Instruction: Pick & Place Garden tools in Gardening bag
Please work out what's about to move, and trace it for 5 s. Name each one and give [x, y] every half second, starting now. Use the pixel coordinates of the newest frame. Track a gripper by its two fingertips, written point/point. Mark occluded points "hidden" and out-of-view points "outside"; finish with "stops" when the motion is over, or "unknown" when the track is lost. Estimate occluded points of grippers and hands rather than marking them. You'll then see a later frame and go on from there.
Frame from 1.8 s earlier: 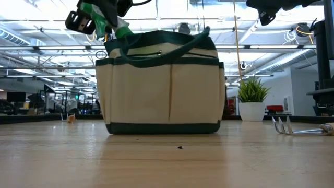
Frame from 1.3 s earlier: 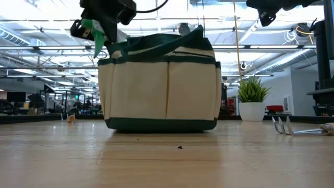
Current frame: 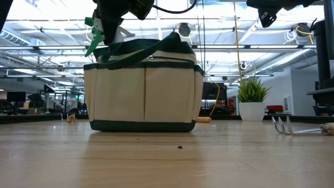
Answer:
robot's left gripper: [107, 48]/[108, 47] [106, 57]/[108, 55] [109, 60]/[111, 58] [106, 49]/[109, 46] [105, 30]/[108, 26] [101, 19]/[104, 15] [94, 23]/[96, 22] [97, 31]/[97, 31] [78, 73]/[79, 73] [78, 86]/[80, 87] [75, 87]/[77, 89]
robot's right gripper: [247, 3]/[247, 3] [247, 3]/[247, 3] [247, 3]/[247, 3] [247, 3]/[247, 3] [247, 3]/[247, 3] [247, 3]/[247, 3] [247, 3]/[247, 3] [251, 14]/[251, 14] stops

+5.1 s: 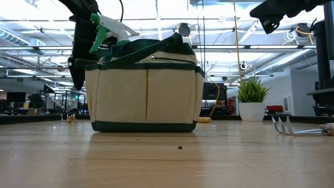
hand rake with wooden handle: [69, 119] [69, 119] [69, 119] [69, 119] [69, 119] [65, 119] [61, 119] [56, 119] [72, 110] hidden [131, 41]
robot's left gripper: [75, 87]/[77, 89] [82, 86]/[75, 89] [63, 99]/[50, 101] [81, 104]/[68, 106] [77, 109]/[59, 110] [72, 119]/[54, 122] [69, 122]/[60, 123] [70, 121]/[67, 122] [95, 93]/[93, 95] [122, 51]/[122, 53] [150, 24]/[152, 22]
robot's right gripper: [250, 13]/[250, 13] [250, 12]/[250, 12] [250, 12]/[250, 12] [250, 12]/[250, 12] [250, 13]/[250, 13] [249, 14]/[249, 14] [248, 14]/[248, 14] [248, 14]/[248, 14] [248, 13]/[248, 13] [248, 13]/[248, 13] [243, 3]/[243, 3]

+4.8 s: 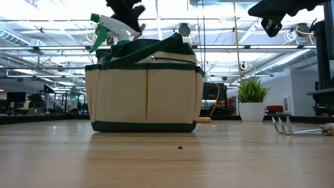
hand rake with wooden handle: [131, 41] hidden hidden hidden [220, 1] [220, 2] [219, 3] [217, 5] [215, 7] [217, 6] [208, 2]
robot's left gripper: [138, 33]/[140, 33] [163, 4]/[164, 1] outside outside outside outside outside outside outside [199, 4]/outside [153, 18]/[156, 13]
robot's right gripper: [248, 12]/[248, 12] outside outside outside outside outside outside outside outside outside outside

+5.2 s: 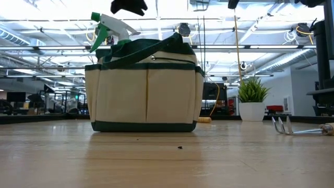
hand rake with wooden handle: [200, 0] [190, 1] [179, 26] [169, 47] [169, 54] [169, 59] [170, 60] hidden hidden hidden hidden
robot's left gripper: [144, 15]/[146, 10] [123, 25]/[125, 20] [102, 18]/[103, 12] [96, 25]/[96, 19] stops
robot's right gripper: outside outside outside [160, 21]/[161, 26] [161, 34]/[161, 38] [161, 32]/[161, 36] [162, 32]/[162, 36] [163, 35]/[163, 43] [172, 7]/[174, 14] outside outside

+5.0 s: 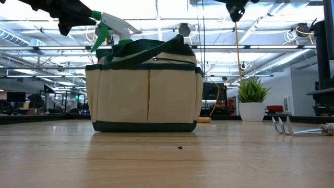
robot's left gripper: [97, 23]/[97, 17] [97, 23]/[97, 17] [97, 23]/[97, 17] [96, 27]/[98, 21] stops
robot's right gripper: outside outside [215, 24]/[215, 24] [203, 65]/[203, 65] [195, 86]/[197, 87] [192, 96]/[197, 99] [200, 98]/[203, 99] [196, 106]/[200, 108] [196, 117]/[200, 119] [202, 123]/[205, 123] [203, 122]/[204, 122]

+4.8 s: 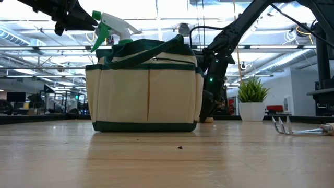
trowel with wooden handle: [189, 120] hidden hidden hidden [173, 0] hidden [161, 12] [163, 17] [163, 21] [163, 24] [162, 27]
robot's left gripper: [96, 28]/[98, 24] [95, 28]/[98, 24] [97, 24]/[99, 19] [102, 6]/outside [116, 4]/outside outside outside outside [162, 4]/outside [172, 19]/[177, 7] [169, 25]/[175, 15]
robot's right gripper: [203, 123]/[204, 123] [198, 104]/[199, 104] [189, 54]/[191, 54] [183, 26]/[184, 26] [178, 7]/[179, 6] outside [177, 8]/[176, 4] [177, 14]/[176, 10] [177, 22]/[176, 19] [176, 24]/[175, 21] [175, 22]/[173, 18]

